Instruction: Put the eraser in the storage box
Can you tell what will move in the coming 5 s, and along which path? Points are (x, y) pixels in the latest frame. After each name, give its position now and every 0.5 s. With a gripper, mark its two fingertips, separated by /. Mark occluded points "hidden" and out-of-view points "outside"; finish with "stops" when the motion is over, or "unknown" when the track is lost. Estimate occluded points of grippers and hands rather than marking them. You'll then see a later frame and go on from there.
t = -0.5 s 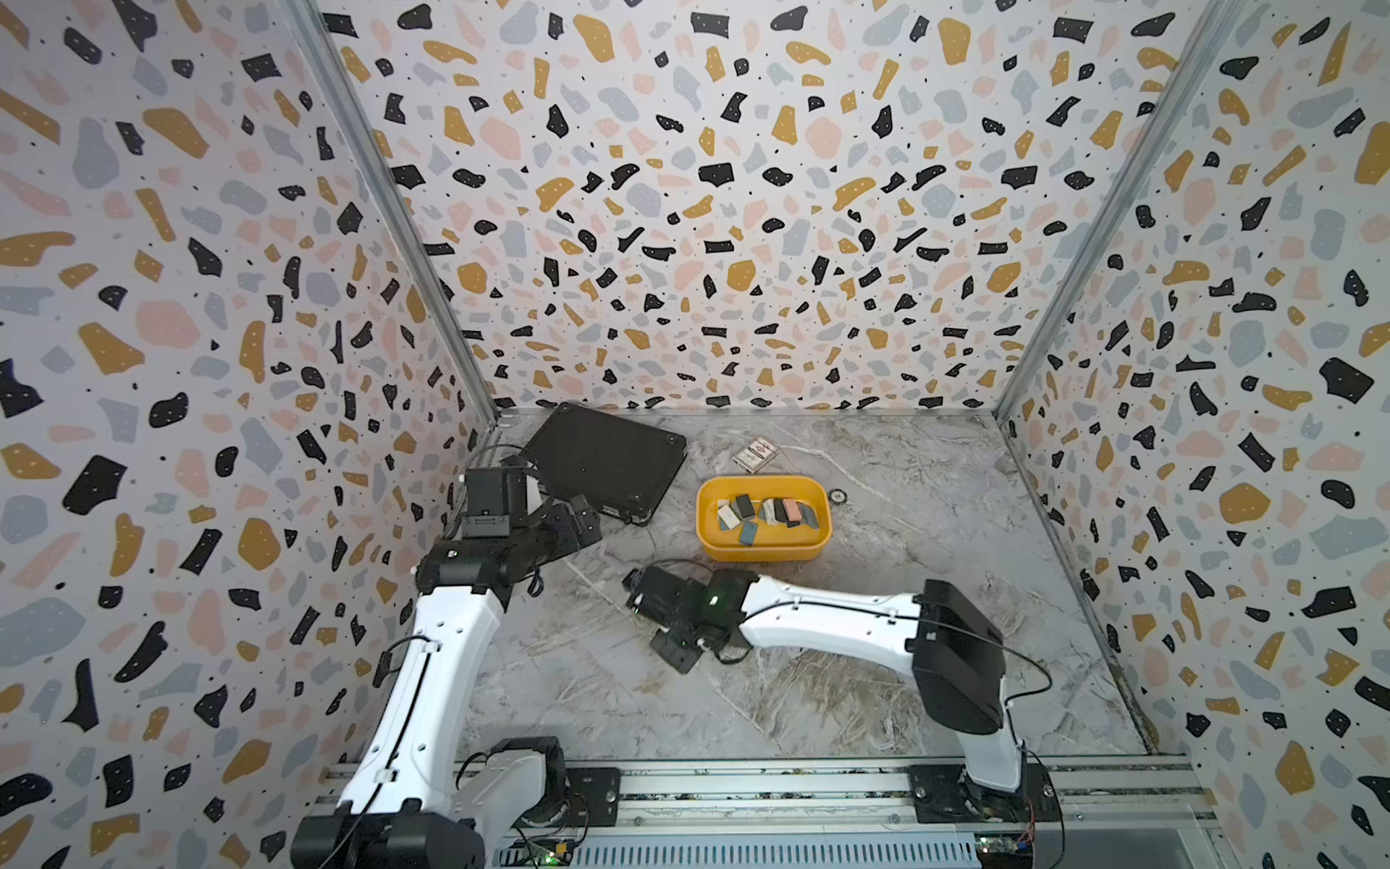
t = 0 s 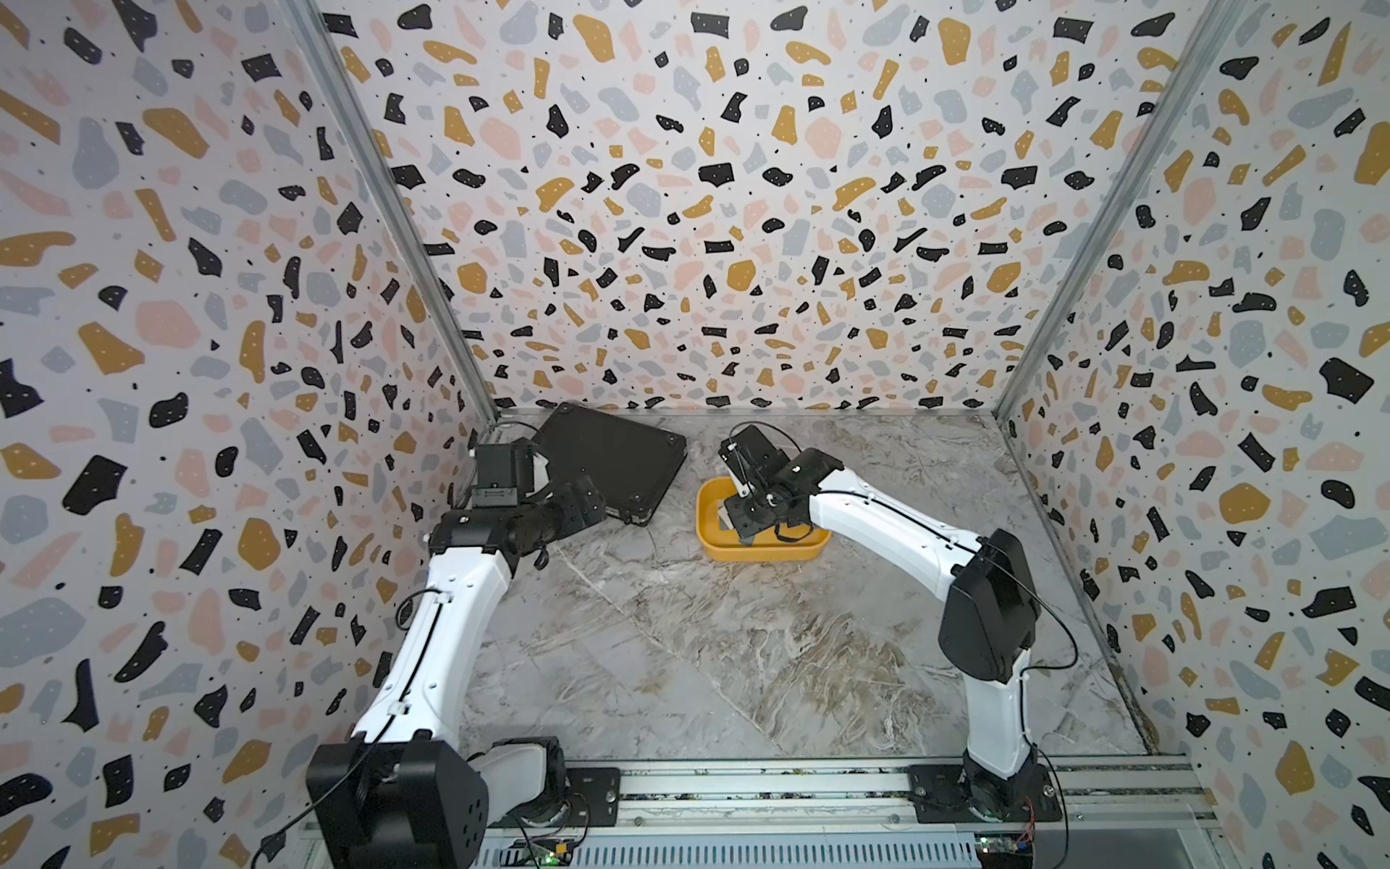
robot's left gripper: (550, 523)/(603, 499) (556, 516)/(607, 492) (556, 516)/(606, 491) (555, 516)/(606, 491) (553, 510)/(604, 486) (544, 518)/(595, 497) (537, 513)/(589, 492) (540, 517)/(591, 496) (523, 517)/(576, 494) (540, 530)/(600, 521) (535, 565)/(592, 559)
robot's right gripper: (738, 513)/(749, 509) (744, 501)/(754, 497) (740, 500)/(750, 496) (737, 506)/(752, 501) (741, 494)/(769, 484) (836, 502)/(891, 495) (952, 533)/(1011, 551) (953, 547)/(1010, 564) (931, 546)/(987, 555) stops

